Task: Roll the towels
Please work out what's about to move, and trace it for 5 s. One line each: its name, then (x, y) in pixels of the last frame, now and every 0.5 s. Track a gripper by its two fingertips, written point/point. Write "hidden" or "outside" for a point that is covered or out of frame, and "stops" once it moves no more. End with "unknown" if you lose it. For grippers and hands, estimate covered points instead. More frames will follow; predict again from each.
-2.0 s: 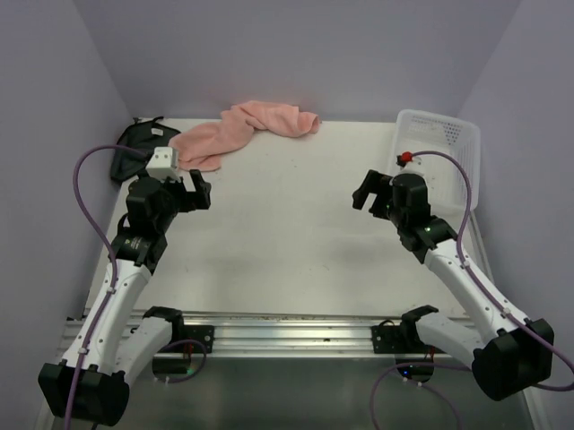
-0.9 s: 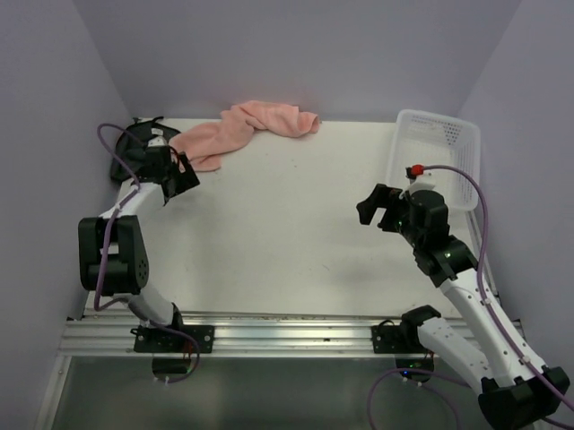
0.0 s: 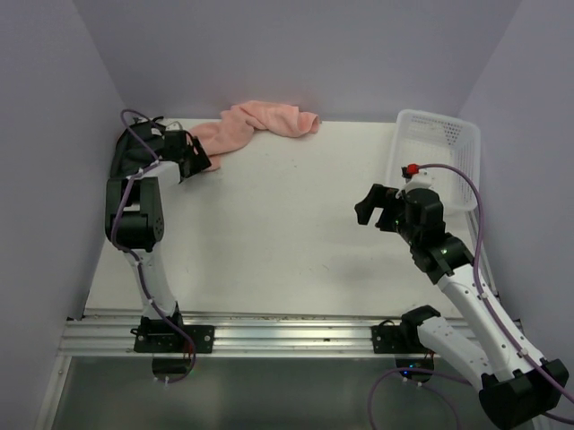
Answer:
pink towel: (240, 131) (241, 131) (246, 140) (250, 179) (243, 216) (239, 214) (231, 212) (246, 210) (261, 207) (258, 204) (257, 204)
robot's left gripper: (189, 172)/(207, 163) (201, 168)/(209, 164) (209, 157)/(209, 157) (191, 165)/(191, 165) (175, 206)/(175, 206) (172, 208)/(172, 208) (167, 198)/(167, 198) (158, 200)/(158, 200) (176, 207)/(176, 207) stops
robot's right gripper: (357, 206)/(386, 209) (358, 205)/(387, 209) (359, 206)/(389, 209) (358, 202)/(386, 205) (328, 215)/(347, 217) (287, 184)/(305, 189) (286, 178)/(289, 179) (315, 159)/(315, 159) (300, 160)/(307, 162) (328, 159)/(339, 162) (338, 172)/(350, 174)

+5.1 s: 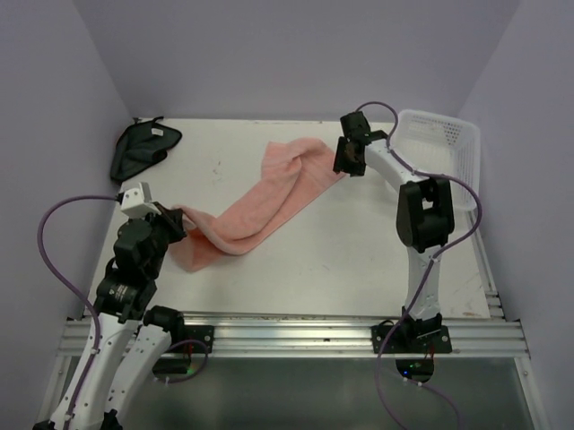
pink towel: (257, 204) (257, 205) (257, 205) (262, 211) (273, 227) (281, 245) (284, 252) stops
robot's left gripper: (179, 209)/(179, 209) (183, 208)/(183, 208) (182, 206)/(182, 206) (184, 206)/(184, 206) (157, 201)/(157, 201) (170, 216)/(170, 216) (193, 220)/(193, 220) (197, 219)/(205, 211) (192, 224)/(203, 216) (195, 231)/(202, 226) (199, 231)/(199, 231)
robot's right gripper: (339, 173)/(351, 175) (340, 175)/(351, 177) (343, 170)/(343, 170) (362, 131)/(362, 131) (412, 150)/(412, 150) (419, 180)/(419, 180) (398, 196)/(398, 196) (390, 192)/(390, 192) stops

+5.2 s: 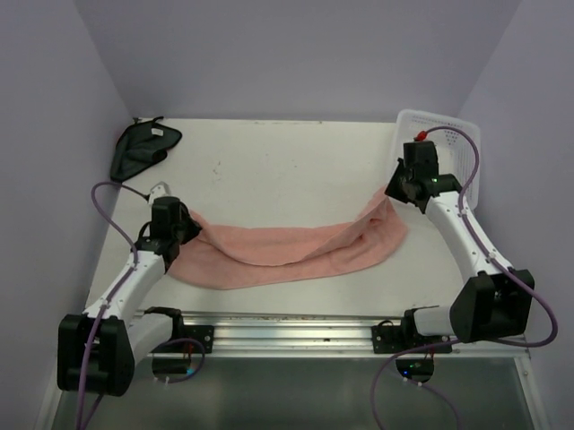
pink towel: (285, 251) (274, 230) (268, 213) (271, 222) (274, 231) (272, 258) (272, 255) (273, 246) (273, 225) (274, 225) (274, 230)
robot's left gripper: (197, 224)/(197, 224) (161, 177)/(161, 177) (148, 171)/(148, 171) (135, 170)/(135, 170) (135, 190)/(135, 190) (109, 200)/(109, 200) (143, 201)/(143, 201) (160, 193)/(160, 193) (156, 170)/(156, 170) (161, 185)/(161, 185) (155, 199)/(155, 199)
robot's right gripper: (391, 191)/(391, 191) (403, 170)/(403, 170) (393, 148)/(393, 148) (399, 154)/(399, 154) (430, 183)/(430, 183) (452, 205)/(452, 205) (402, 194)/(402, 194) (389, 186)/(389, 186) (394, 169)/(394, 169) (393, 183)/(393, 183) (398, 197)/(398, 197)

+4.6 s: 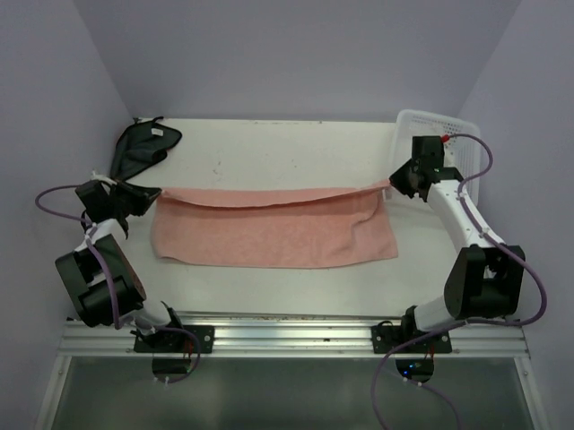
pink towel: (274, 227) (274, 231) (275, 235) stops
robot's left gripper: (159, 190)/(159, 190) (152, 203)/(152, 203) (149, 215)/(149, 215) (148, 226)/(148, 226) (150, 233)/(150, 233) (154, 238)/(155, 235) (152, 241)/(159, 231) (146, 220)/(154, 211) (178, 210)/(188, 204) (188, 218)/(196, 213) (184, 224)/(188, 221)
robot's right gripper: (394, 183)/(394, 183) (398, 203)/(398, 203) (400, 226)/(400, 226) (402, 235)/(402, 235) (397, 248)/(397, 248) (390, 248)/(400, 256) (390, 243)/(405, 254) (398, 220)/(407, 226) (392, 213)/(400, 218) (387, 203)/(395, 208) (384, 206)/(392, 210)

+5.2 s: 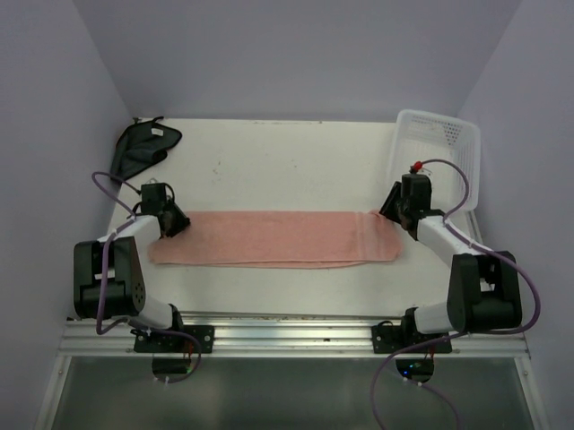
pink towel: (275, 238) (274, 238) (274, 237) (273, 237) (273, 237) (273, 237) (273, 237) (274, 237) (284, 237) (307, 236) (333, 235)
robot's left gripper: (183, 227)/(188, 223) (182, 227)/(187, 222) (180, 224)/(186, 219) (180, 224)/(185, 219) (174, 218)/(187, 208) (166, 185)/(188, 176) (177, 186)/(203, 183) stops
robot's right gripper: (383, 208)/(391, 212) (386, 210)/(387, 210) (392, 212)/(392, 212) (399, 211)/(399, 211) (395, 207)/(407, 214) (385, 220)/(402, 228) (388, 241)/(402, 247) (389, 247)/(395, 249) (400, 241)/(400, 241) (428, 221)/(428, 221) (461, 206)/(461, 206)

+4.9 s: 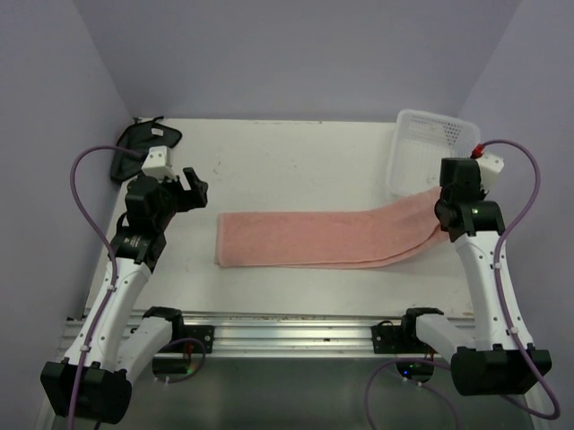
pink towel: (335, 235) (325, 234) (317, 231) (307, 230) (302, 234) (294, 236) (289, 239) (288, 240) (284, 243) (284, 243) (277, 246)
robot's right gripper: (459, 208)/(459, 208) (423, 192)/(423, 192) (359, 187)/(359, 187) (323, 185)/(323, 185) (294, 201)/(294, 201) (270, 211)/(270, 211) (248, 229)/(248, 229) (241, 238)/(241, 238) (237, 244)/(237, 244) (238, 240)/(238, 240) (230, 241)/(230, 241)

